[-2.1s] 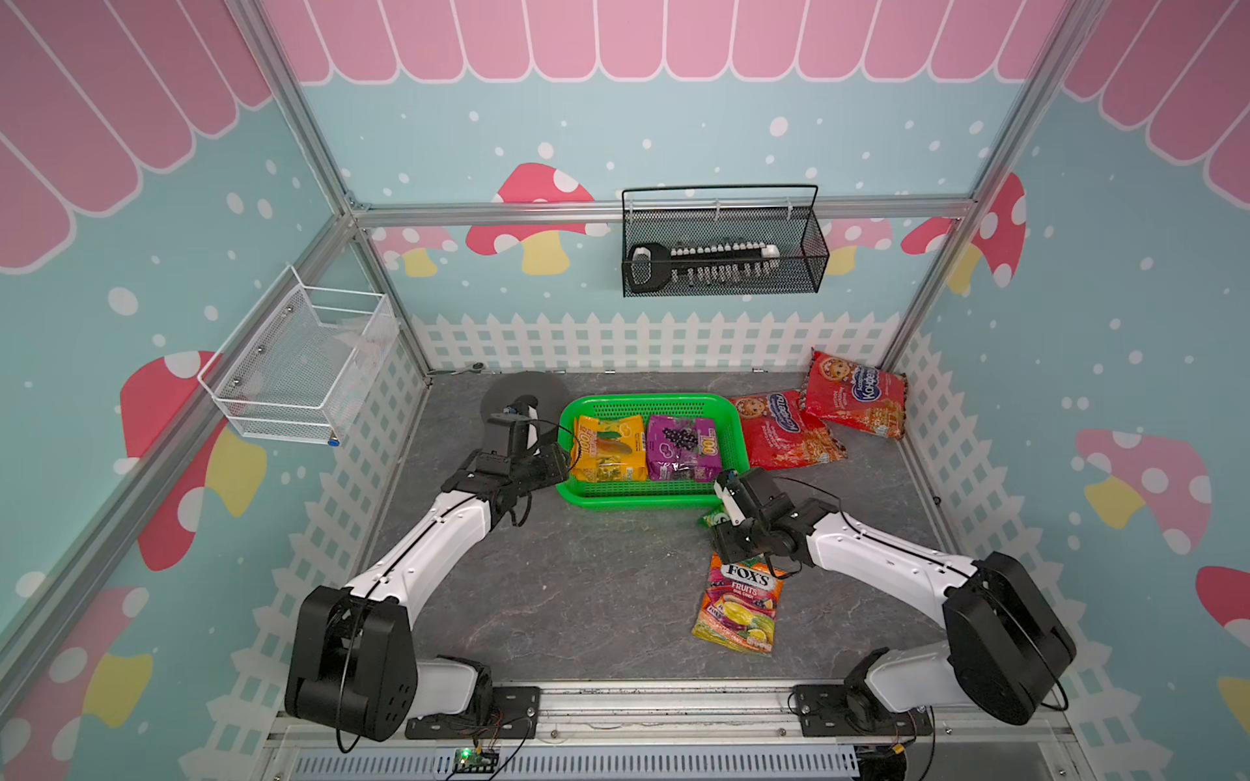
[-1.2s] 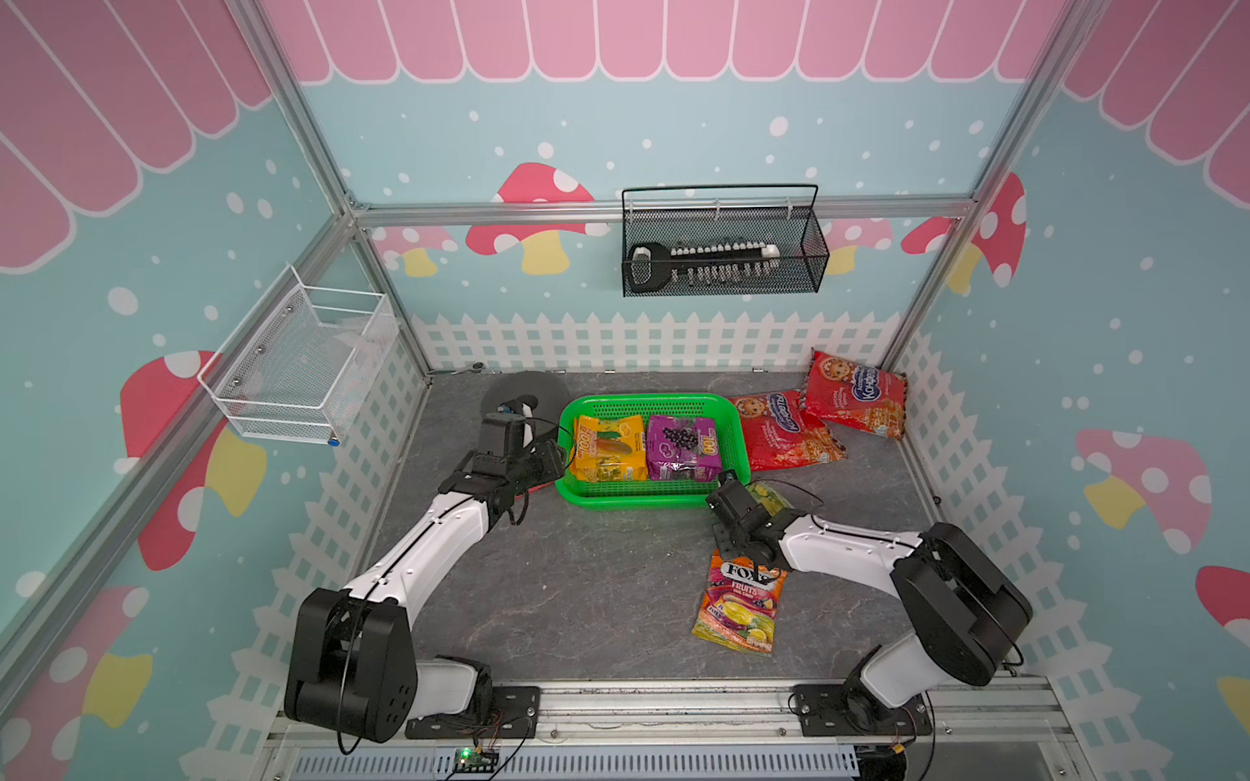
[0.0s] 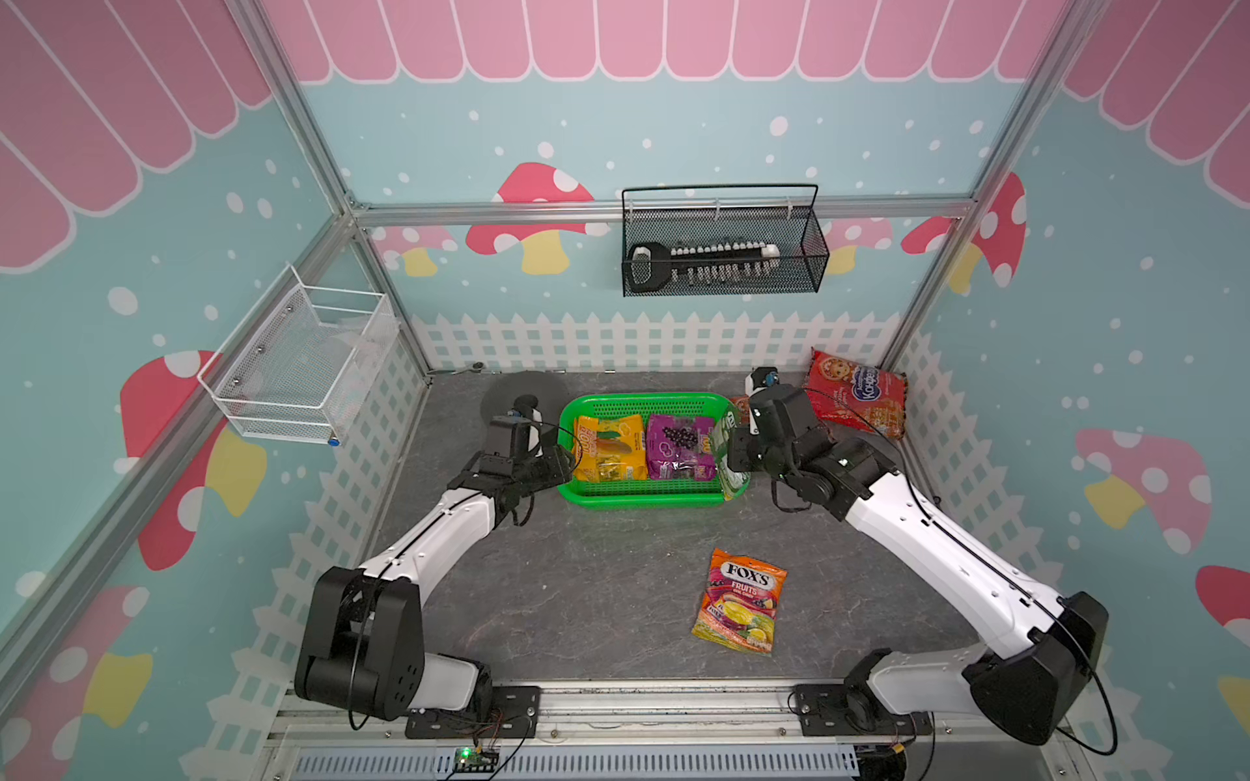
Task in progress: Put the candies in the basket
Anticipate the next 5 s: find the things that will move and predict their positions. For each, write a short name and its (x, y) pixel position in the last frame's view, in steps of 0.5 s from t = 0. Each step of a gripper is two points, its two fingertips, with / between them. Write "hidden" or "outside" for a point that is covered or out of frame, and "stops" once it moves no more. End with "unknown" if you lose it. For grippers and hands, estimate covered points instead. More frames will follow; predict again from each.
green Fox's candy bag: (734, 455) (725, 428) (701, 435) (689, 443) stops
robot's left gripper: (553, 465)/(574, 459) (555, 477)/(575, 471) (555, 479)/(576, 473) (557, 479)/(577, 474) (557, 479)/(577, 474) (556, 477)/(577, 473) (570, 459)/(591, 459) (634, 495)/(652, 509) (677, 540)/(689, 562) (692, 581)/(703, 603) (690, 572)/(701, 593)
robot's right gripper: (739, 435)/(740, 435) (716, 398)/(717, 398) (669, 421)/(670, 421) (646, 433)/(660, 436) (656, 431)/(675, 433) (661, 425)/(684, 427) (691, 439)/(719, 435) (734, 549)/(768, 549) (755, 568)/(787, 576) (754, 572)/(768, 576) (753, 561)/(754, 561)

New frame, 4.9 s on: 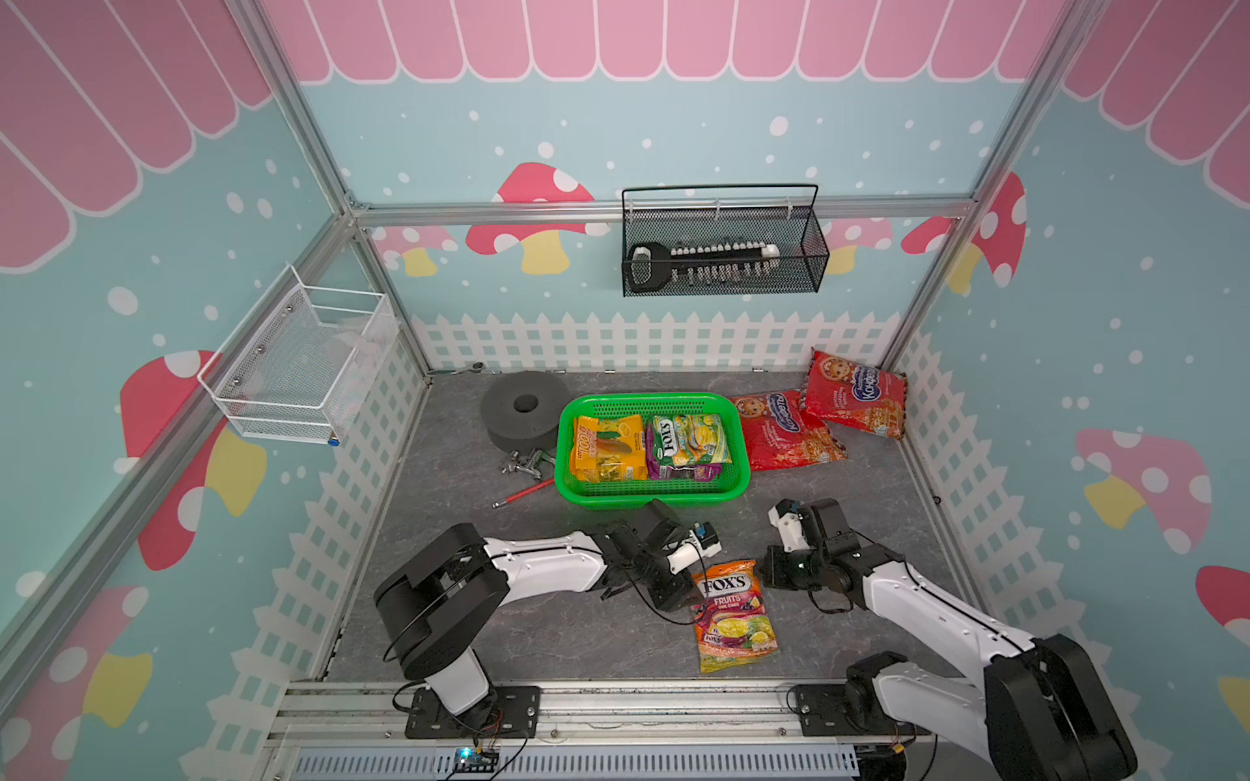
orange Fox's candy bag: (732, 613) (729, 602) (728, 601) (728, 603) (726, 605) (724, 597) (713, 565) (702, 532) (688, 486) (672, 433) (648, 433)
robot's left gripper: (690, 579)/(701, 601) (696, 537)/(705, 562) (693, 565)/(697, 594) (695, 594)/(695, 623) (695, 589)/(696, 617) (693, 560)/(696, 590) (672, 498)/(685, 558) (687, 514)/(692, 534) (681, 505)/(682, 508) (639, 428)/(641, 430) (622, 427)/(624, 427)
robot's right gripper: (755, 571)/(756, 571) (743, 537)/(744, 536) (736, 556)/(759, 554) (727, 558)/(748, 556) (728, 561)/(735, 560) (722, 549)/(722, 549) (717, 524)/(717, 523) (711, 500)/(712, 499) (709, 499)/(716, 472) (701, 478)/(721, 454) (685, 439)/(706, 428)

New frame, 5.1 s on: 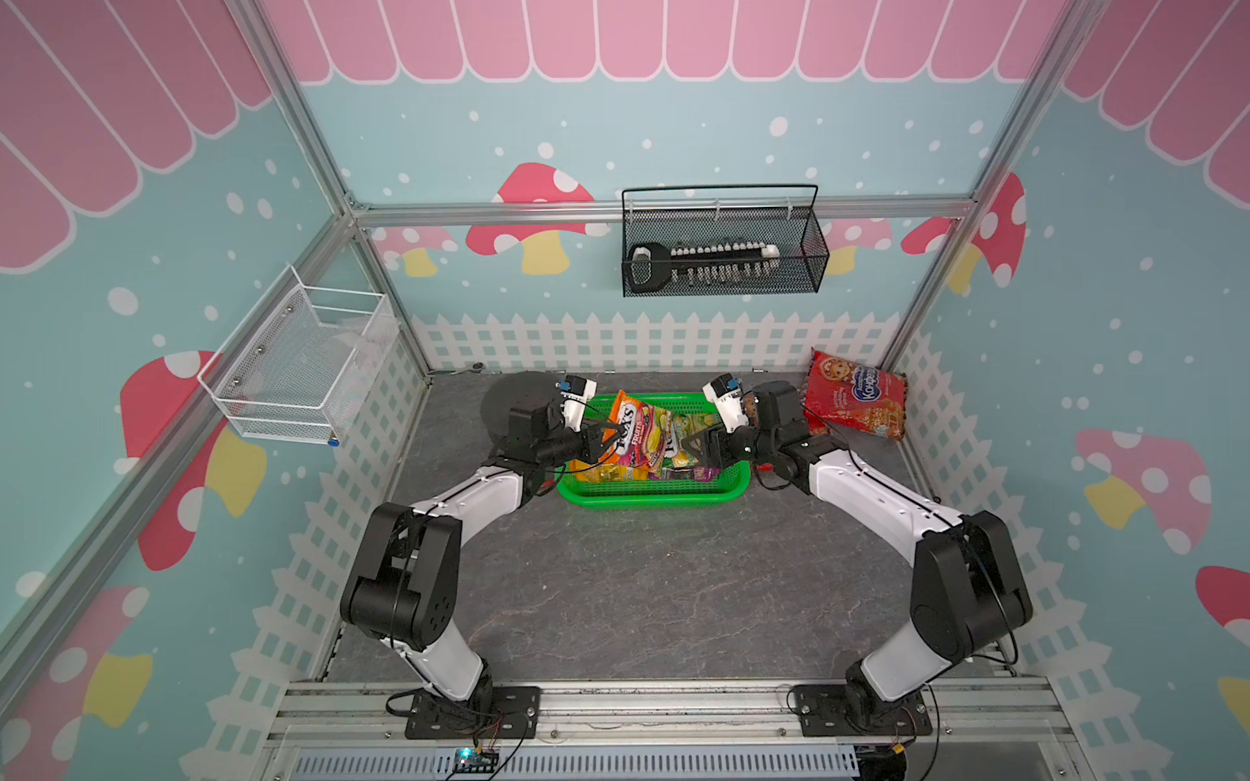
orange Fox's candy bag: (643, 433) (621, 425) (614, 435) stops
robot's left gripper: (621, 428)/(623, 429) (601, 421)/(603, 421) (580, 430)/(593, 426) (563, 409)/(579, 407) (590, 424)/(608, 426) (602, 422)/(632, 434) (606, 437)/(648, 457) (568, 443)/(613, 443) (556, 460)/(597, 453) (564, 475)/(600, 469) (565, 489)/(596, 481)
robot's right gripper: (683, 443)/(703, 434) (654, 449)/(670, 444) (638, 439)/(654, 434) (637, 445)/(650, 444) (646, 443)/(665, 443) (769, 420)/(792, 425) (832, 445)/(851, 459) (827, 443)/(845, 456) (823, 449)/(830, 455) (843, 444)/(844, 445) (852, 441)/(868, 448)

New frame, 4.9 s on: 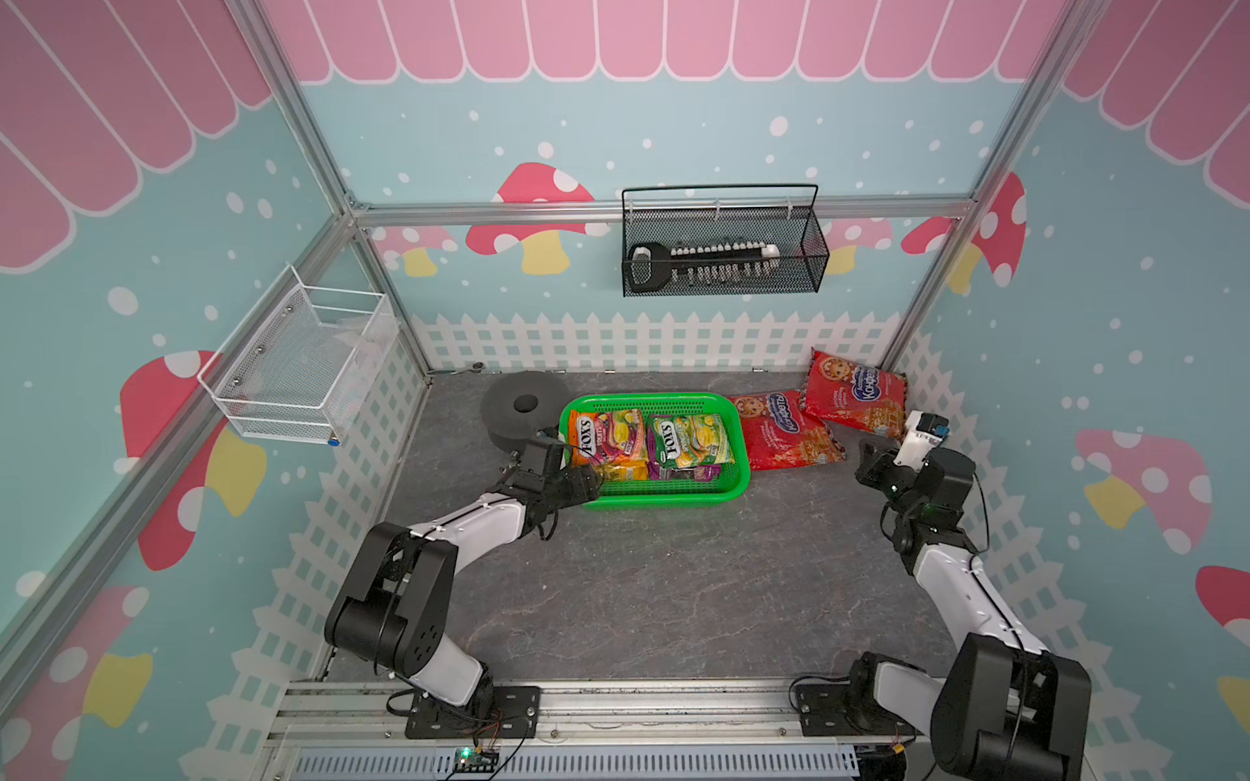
green plastic basket: (652, 449) (652, 449) (656, 468) (660, 486) (669, 506) (680, 530) stops
yellow candy bag: (609, 447) (609, 447) (612, 464) (615, 480) (624, 497) (634, 517) stops
purple candy bag: (684, 447) (684, 447) (688, 469) (693, 490) (704, 514) (715, 538) stops
green Fox's candy bag: (691, 441) (691, 441) (697, 463) (703, 484) (714, 506) (727, 530) stops
orange Fox's candy bag: (609, 437) (609, 437) (613, 452) (617, 467) (628, 481) (637, 503) stops
large red candy bag: (781, 430) (781, 430) (781, 430) (781, 430) (781, 430) (779, 430) (768, 428) (733, 418) (715, 409) (685, 407) (652, 403)
robot's left gripper: (566, 488)/(598, 480) (555, 493)/(586, 483) (565, 492)/(582, 486) (562, 511)/(570, 508) (569, 524)/(576, 522) (578, 549)/(585, 546) (545, 536)/(582, 523) (529, 499)/(567, 485) (552, 482)/(587, 469) (562, 475)/(596, 463) (557, 474)/(588, 456)
robot's right gripper: (861, 440)/(866, 442) (831, 445)/(851, 457) (820, 441)/(837, 453) (822, 448)/(838, 460) (825, 451)/(840, 463) (822, 444)/(834, 453) (808, 452)/(810, 453) (745, 445)/(746, 446) (724, 393)/(725, 393) (696, 370)/(697, 370) (656, 359)/(656, 359)

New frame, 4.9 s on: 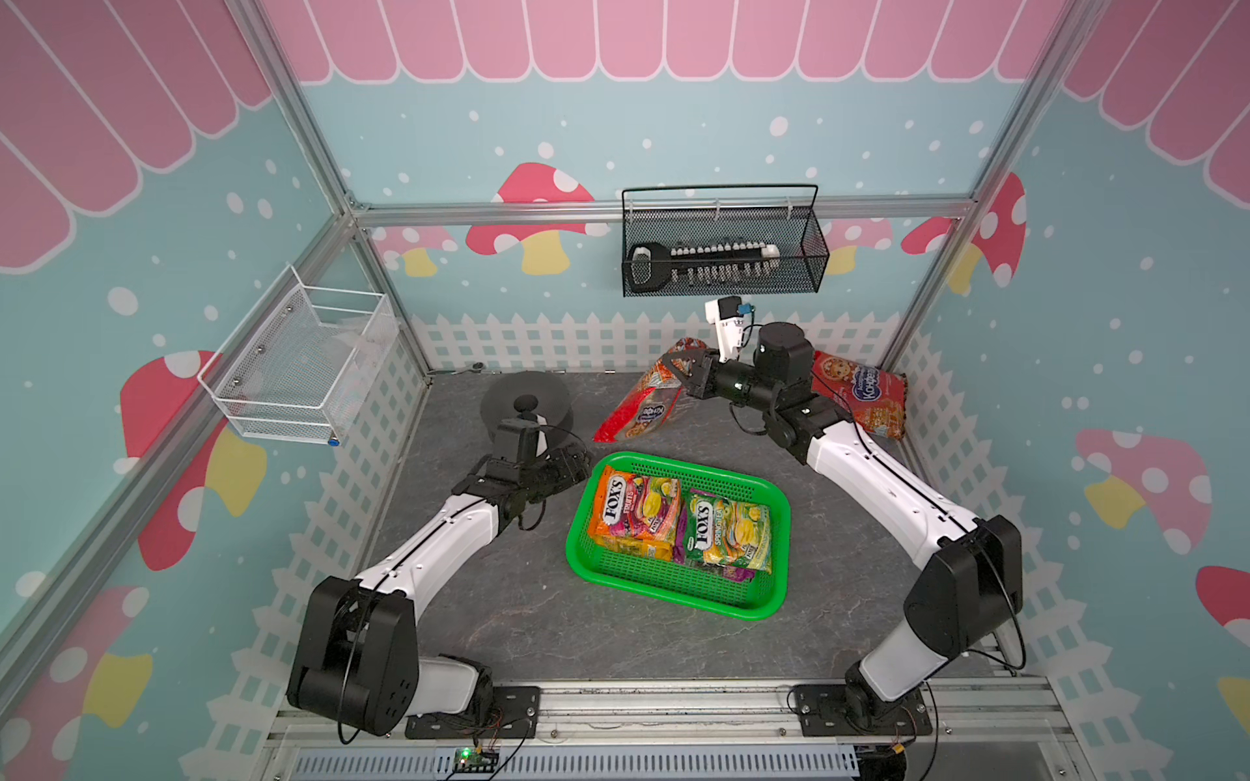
large red candy bag: (654, 392) (641, 445) (603, 445) (611, 499) (638, 510) (651, 522) (652, 531) stops
robot's left gripper: (561, 475)/(593, 458) (549, 476)/(577, 456) (531, 475)/(557, 454) (558, 487)/(583, 470) (589, 476)/(617, 472) (605, 472)/(636, 476) (617, 464)/(646, 476) (603, 447)/(634, 457) (605, 431)/(635, 439) (607, 434)/(640, 443) (593, 433)/(630, 441)
robot's right gripper: (665, 356)/(666, 356) (638, 405)/(638, 404) (601, 409)/(601, 409) (609, 472)/(609, 472) (652, 516)/(662, 510) (692, 535)/(713, 526) (658, 498)/(675, 483) (639, 514)/(650, 501) (667, 527)/(679, 522) (686, 469)/(706, 466) (769, 424)/(801, 427)

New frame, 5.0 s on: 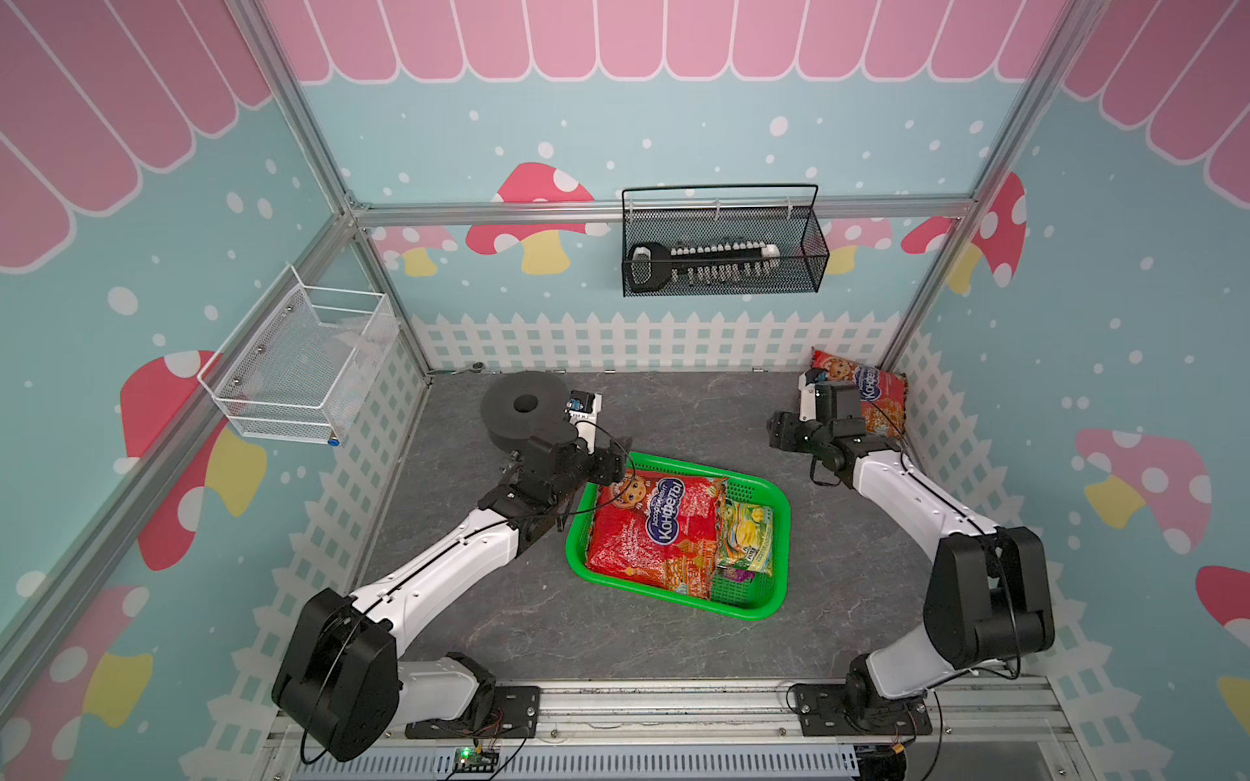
green plastic basket: (680, 533) (680, 533) (680, 533) (680, 533) (680, 533) (680, 533) (680, 533) (680, 533) (680, 532) (681, 528) (670, 505)
purple candy bag: (717, 541) (717, 541) (717, 541) (717, 541) (717, 541) (717, 541) (717, 541) (717, 541) (718, 540) (722, 533) (706, 501)
green Fox's candy bag: (728, 533) (728, 533) (728, 533) (728, 533) (728, 533) (728, 533) (728, 533) (728, 533) (729, 532) (731, 525) (713, 489)
large red candy bag: (656, 531) (656, 531) (656, 531) (656, 531) (656, 531) (656, 531) (656, 531) (656, 531) (657, 530) (660, 526) (650, 506)
large red candy bag: (853, 394) (853, 394) (855, 390) (848, 396) (826, 426) (795, 457) (801, 453) (801, 451) (800, 450) (797, 447) (766, 437)
robot's left gripper: (593, 433)/(630, 441) (590, 436)/(627, 443) (590, 436)/(627, 444) (592, 437)/(628, 445) (600, 453)/(635, 460) (583, 495)/(617, 494) (554, 516)/(590, 512) (560, 513)/(585, 512) (573, 520)/(595, 521) (583, 522)/(596, 519) (577, 530)/(586, 525)
robot's right gripper: (769, 424)/(801, 427) (783, 412)/(826, 404) (795, 404)/(818, 398) (810, 407)/(811, 407) (816, 416)/(816, 416) (807, 436)/(808, 436) (810, 422)/(811, 422) (810, 422)/(811, 422) (809, 420)/(810, 420) (803, 421)/(803, 421) (765, 417)/(766, 417)

